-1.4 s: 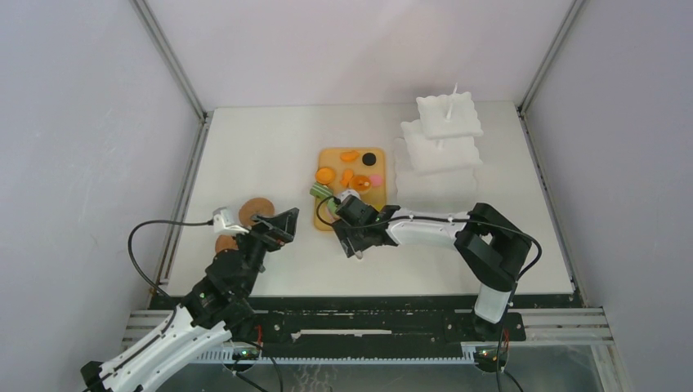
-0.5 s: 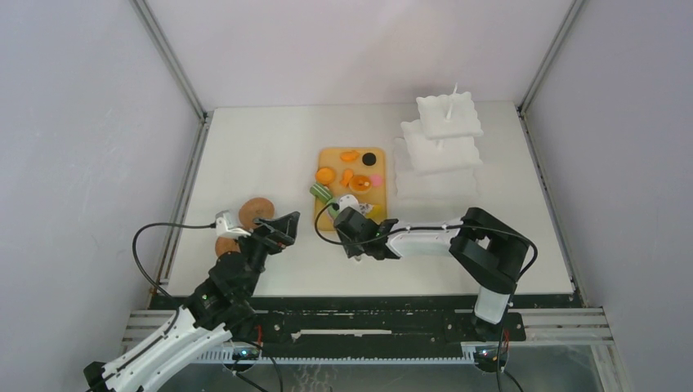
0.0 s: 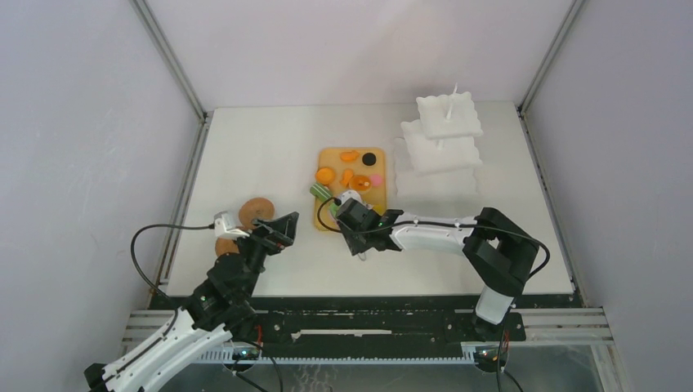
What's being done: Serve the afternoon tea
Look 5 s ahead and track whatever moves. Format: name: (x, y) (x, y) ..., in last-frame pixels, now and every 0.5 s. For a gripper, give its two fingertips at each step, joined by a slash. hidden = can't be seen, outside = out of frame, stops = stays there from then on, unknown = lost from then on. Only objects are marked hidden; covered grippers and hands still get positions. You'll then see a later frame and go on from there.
green frosted donut: (336, 208) (342, 206) (348, 204) (354, 203) (373, 199) (391, 196) (401, 188) (408, 181) (412, 177) (409, 167) (410, 162)
pink-tipped tongs: (350, 231) (354, 227) (358, 223) (363, 219) (379, 217) (396, 214) (403, 207) (409, 201) (411, 198) (407, 191) (407, 186)
right gripper: (342, 233)/(357, 226) (347, 230)/(362, 224) (352, 227)/(367, 222) (357, 224)/(372, 220) (373, 223)/(388, 219) (389, 221)/(404, 218) (396, 214)/(411, 212) (401, 208)/(416, 207) (402, 205)/(418, 205) (399, 198)/(414, 198) (398, 192)/(413, 192)

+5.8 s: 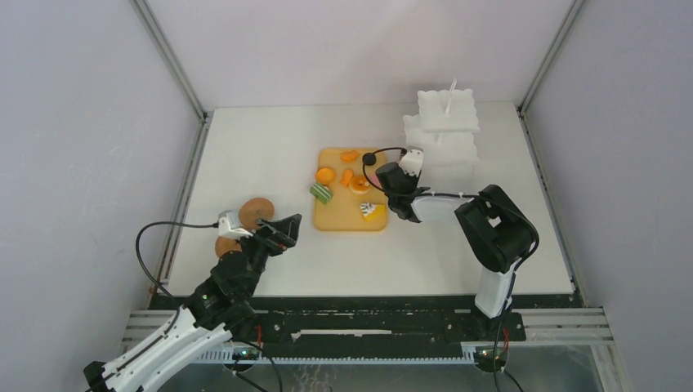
pink-tipped tongs: (405, 179) (405, 179) (404, 181) (404, 182) (403, 183) (400, 186) (397, 191) (399, 189) (402, 185) (403, 184) (398, 191)

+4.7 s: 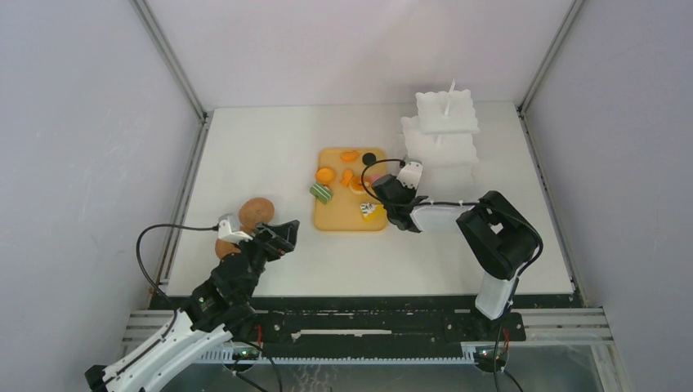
right gripper: (393, 193)/(410, 194) (387, 200)/(404, 201) (388, 198)/(405, 198) (392, 195)/(409, 193) (395, 194)/(412, 191) (396, 193)/(414, 189) (396, 192)/(414, 187) (399, 191)/(416, 185) (402, 192)/(419, 185) (406, 193)/(423, 186) (410, 195)/(426, 187)

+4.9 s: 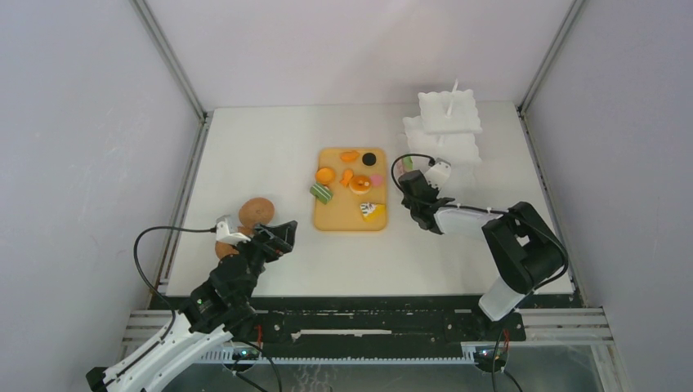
pink-tipped tongs: (414, 186) (417, 186) (418, 187) (403, 198) (370, 224) (349, 233) (344, 231) (343, 230) (342, 228) (346, 213) (350, 197)
right gripper: (409, 195)/(426, 187) (412, 195)/(428, 188) (411, 195)/(429, 190) (396, 206)/(414, 202) (364, 233)/(382, 226) (343, 244)/(362, 238) (338, 241)/(357, 237) (336, 239)/(355, 236) (334, 238)/(353, 236) (339, 224)/(358, 222) (344, 210)/(362, 207)

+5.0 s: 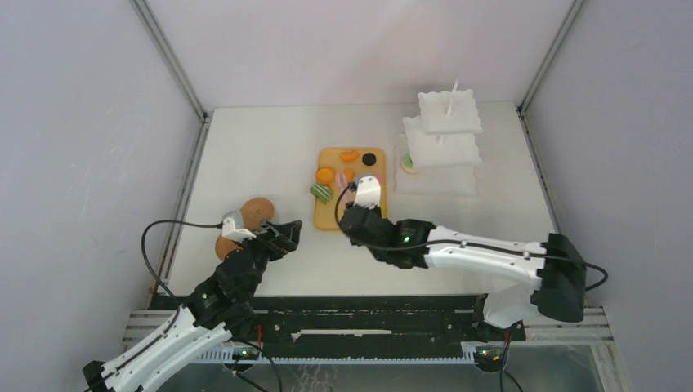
pink-tipped tongs: (350, 198) (360, 185) (368, 175) (374, 188) (368, 188) (368, 178) (360, 166) (360, 168) (361, 176) stops
left gripper: (264, 223)/(301, 221) (276, 173)/(309, 178) (286, 132)/(317, 143) (291, 131)/(320, 145) (287, 129)/(317, 144) (282, 127)/(313, 143) (276, 126)/(307, 141) (270, 126)/(301, 141) (269, 127)/(300, 143) (269, 134)/(300, 149) (270, 141)/(299, 158)
right gripper: (343, 211)/(362, 208) (359, 197)/(373, 192) (372, 187)/(383, 180) (375, 181)/(386, 186) (369, 178)/(380, 183) (364, 171)/(379, 173) (358, 161)/(373, 164) (353, 160)/(368, 161) (349, 164)/(362, 159) stops

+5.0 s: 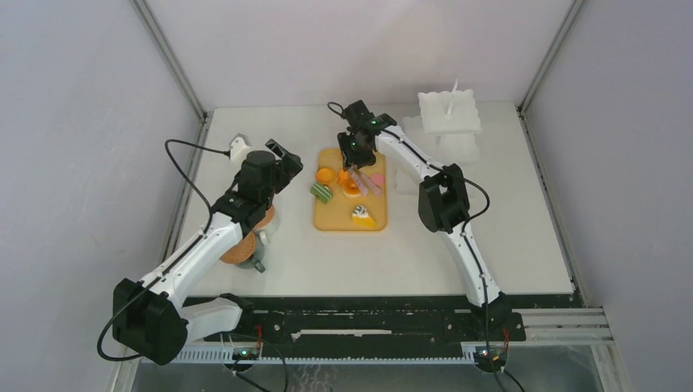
pink-tipped tongs: (361, 179) (362, 179) (364, 175) (367, 174) (384, 214) (404, 247) (412, 253) stops
left gripper: (270, 142)/(299, 158) (270, 142)/(299, 158) (269, 141)/(298, 157) (270, 142)/(298, 158) (268, 150)/(299, 166) (270, 157)/(302, 174) (281, 146)/(312, 163) (283, 136)/(314, 152) (276, 133)/(312, 145) stops
right gripper: (345, 168)/(358, 161) (348, 170)/(361, 163) (349, 169)/(363, 161) (353, 168)/(370, 160) (371, 207)/(390, 202) (393, 240)/(412, 238) (410, 241)/(425, 245) (414, 238)/(428, 244) (415, 236)/(430, 241) (412, 241)/(430, 248) (411, 245)/(428, 257)

